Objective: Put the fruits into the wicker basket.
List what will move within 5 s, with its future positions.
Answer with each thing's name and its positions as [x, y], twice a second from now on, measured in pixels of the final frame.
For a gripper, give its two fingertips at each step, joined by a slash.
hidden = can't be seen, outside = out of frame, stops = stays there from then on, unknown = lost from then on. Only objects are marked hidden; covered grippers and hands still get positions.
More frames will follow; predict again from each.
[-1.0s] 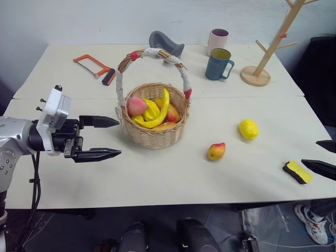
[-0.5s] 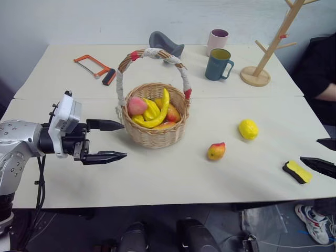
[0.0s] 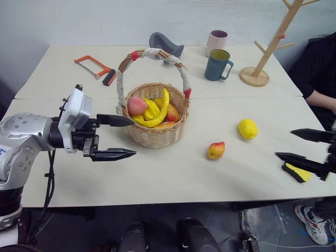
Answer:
red-yellow pear: [216, 151] [216, 151] [211, 150] [159, 104] [159, 111] [159, 117] [159, 117] [161, 116] [161, 115] [155, 113] [181, 109]
yellow lemon: [248, 129] [248, 129] [245, 127] hidden hidden [239, 121] [222, 114] [163, 96] [155, 100] [151, 99] [180, 96]
wicker basket: [154, 104] [154, 104] [151, 102] [151, 102] [149, 102] [146, 101] [147, 101] [150, 101] [149, 100] [144, 97] [178, 92]
left gripper: [135, 123]/[136, 152] [161, 133]/[158, 164] [142, 129]/[145, 156] [123, 119]/[132, 144] [150, 122]/[154, 151] [177, 125]/[177, 157] [156, 118]/[161, 147] [131, 114]/[139, 140] [132, 111]/[141, 137] [138, 108]/[147, 134] [144, 105]/[152, 131]
right gripper: [290, 132]/[275, 153] [222, 137]/[222, 162] [208, 144]/[207, 159] [160, 98]/[152, 115] [201, 107]/[191, 120] [243, 117]/[230, 124] [226, 111]/[210, 121] [168, 93]/[154, 108] [176, 88]/[161, 106] [183, 83]/[170, 92] [208, 84]/[203, 86]

